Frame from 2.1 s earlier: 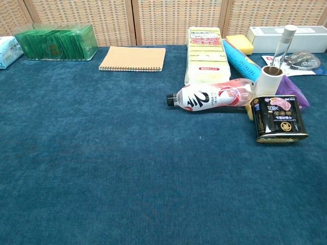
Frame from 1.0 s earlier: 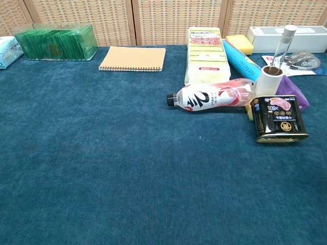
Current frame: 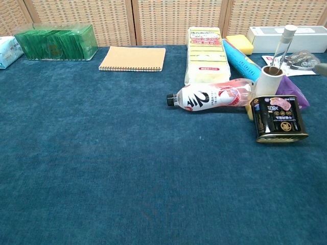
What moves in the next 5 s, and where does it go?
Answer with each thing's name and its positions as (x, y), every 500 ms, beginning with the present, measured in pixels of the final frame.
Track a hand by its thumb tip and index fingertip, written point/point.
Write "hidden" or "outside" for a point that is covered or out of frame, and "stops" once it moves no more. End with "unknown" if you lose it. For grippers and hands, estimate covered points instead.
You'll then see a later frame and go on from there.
clear test tube with white stopper: (277, 61) (277, 61) (277, 61) (277, 61) (277, 61) (277, 61) (277, 61) (278, 62) (278, 63) (275, 61) (278, 51)
five-fingered robot hand: (315, 68)/(326, 21) (290, 67)/(307, 23) (275, 66)/(290, 25) (268, 75)/(279, 38) (275, 77)/(282, 46) (271, 75)/(275, 49) (272, 73)/(275, 51) (272, 71)/(275, 53) (269, 69)/(274, 54) (266, 66)/(273, 52) (269, 57)/(276, 43)

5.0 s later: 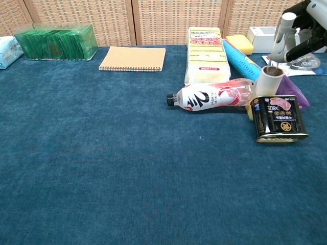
clear test tube with white stopper: (278, 50) (286, 33) (294, 21) (308, 12) (322, 12) (326, 17) (325, 44) (325, 66) (326, 70) (323, 64) (306, 42)
five-fingered robot hand: (269, 57)/(276, 42) (281, 34)/(290, 17) (293, 14)/(304, 0) (302, 6)/(315, 0) outside outside outside outside outside outside (308, 11)/(321, 0)

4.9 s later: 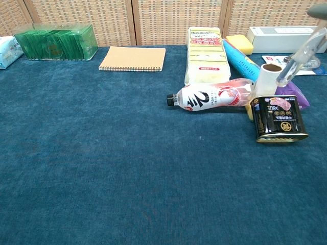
clear test tube with white stopper: (310, 46) (289, 24) (276, 18) (283, 27) (281, 32) (277, 39) (271, 49) (272, 54) (274, 55) (270, 57) (270, 59)
five-fingered robot hand: (308, 11)/(321, 0) outside outside (271, 1)/(280, 0) (267, 14)/(280, 4) (261, 32)/(275, 21) (255, 49)/(265, 38) (257, 54)/(265, 43) (259, 55)/(258, 42) (264, 62)/(253, 33) (279, 52)/(265, 15)

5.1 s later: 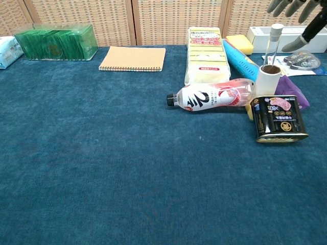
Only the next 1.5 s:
five-fingered robot hand: (283, 50)/(269, 11) (304, 36)/(294, 0) outside outside

